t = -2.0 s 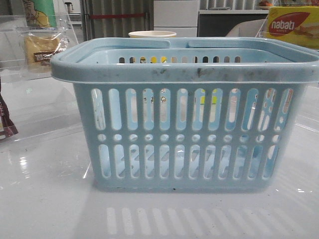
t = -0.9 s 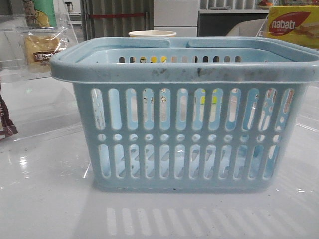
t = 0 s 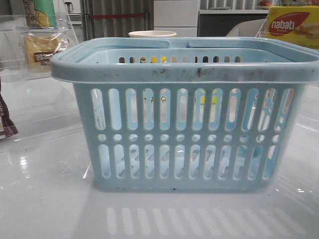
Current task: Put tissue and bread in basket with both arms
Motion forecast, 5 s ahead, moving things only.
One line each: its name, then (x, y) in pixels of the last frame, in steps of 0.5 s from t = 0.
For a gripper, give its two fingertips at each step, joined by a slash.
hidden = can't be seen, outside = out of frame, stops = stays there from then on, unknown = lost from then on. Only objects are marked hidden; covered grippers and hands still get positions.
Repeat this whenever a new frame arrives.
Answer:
black tissue pack: hidden hidden hidden hidden hidden hidden hidden hidden hidden (218, 41) (221, 94)
right gripper: outside outside outside outside outside outside outside outside outside (211, 46)/(238, 44) (203, 54)/(235, 53)

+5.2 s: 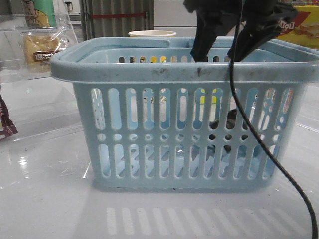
black tissue pack: (223, 134) (219, 137) (215, 139) stops
bread in clear wrapper: (44, 50) (44, 50) (44, 50) (44, 50) (44, 50) (43, 48) (41, 44) (58, 12) (132, 19) (157, 95) (163, 127)
left gripper: outside outside outside outside outside (13, 45)/(47, 44) (19, 40)/(37, 39) outside (142, 8)/(154, 9) (140, 10)/(164, 12) outside

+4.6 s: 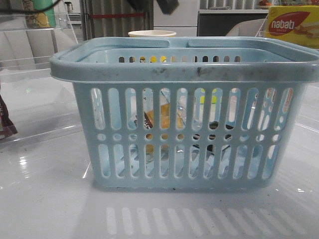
bread in clear wrapper: (159, 123) (165, 129) stops

